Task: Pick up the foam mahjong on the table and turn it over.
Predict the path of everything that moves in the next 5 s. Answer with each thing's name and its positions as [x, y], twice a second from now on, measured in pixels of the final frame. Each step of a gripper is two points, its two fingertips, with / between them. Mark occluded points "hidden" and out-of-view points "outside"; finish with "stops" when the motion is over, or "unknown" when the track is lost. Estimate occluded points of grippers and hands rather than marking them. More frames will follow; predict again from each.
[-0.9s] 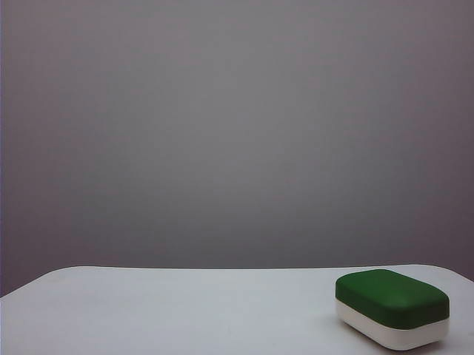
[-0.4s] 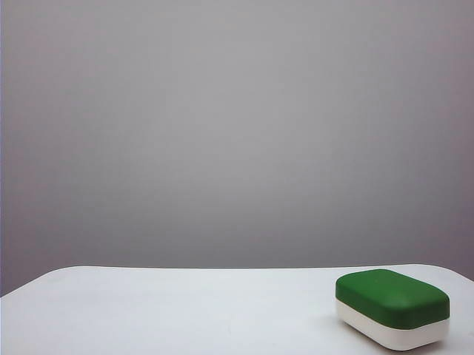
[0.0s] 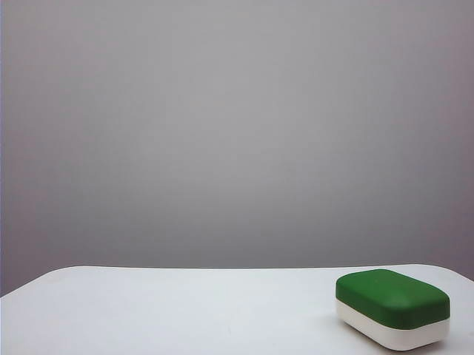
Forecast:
green and white foam mahjong tile: [393, 308] [393, 308] [393, 308] [399, 302] [411, 291] [412, 285] [407, 279] [389, 282] [351, 292] [330, 294] [330, 294]
robot's left gripper: outside outside [12, 52]/[12, 52] [59, 93]/[59, 93] [82, 97]/[82, 97] [90, 100]/[90, 100] [91, 100]/[91, 100] [91, 102]/[91, 102] [91, 103]/[91, 103] [91, 104]/[91, 104] [85, 98]/[85, 98]
robot's right gripper: outside outside [382, 182]/[397, 190] [398, 246]/[441, 270] [402, 286]/[405, 289] [411, 260]/[414, 259] [332, 255]/[336, 254] [381, 246]/[384, 244] [307, 287]/[327, 287] [280, 194]/[307, 201] [358, 191]/[385, 192]

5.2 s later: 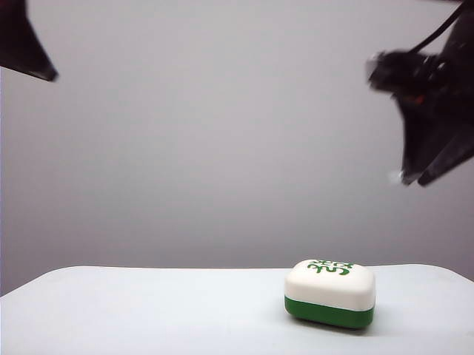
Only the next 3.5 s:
robot's left gripper: [60, 82]/[60, 82] [2, 61]/[2, 61] outside outside outside outside outside outside
robot's right gripper: [401, 182]/[417, 184] [447, 84]/[450, 85] outside outside outside outside outside outside

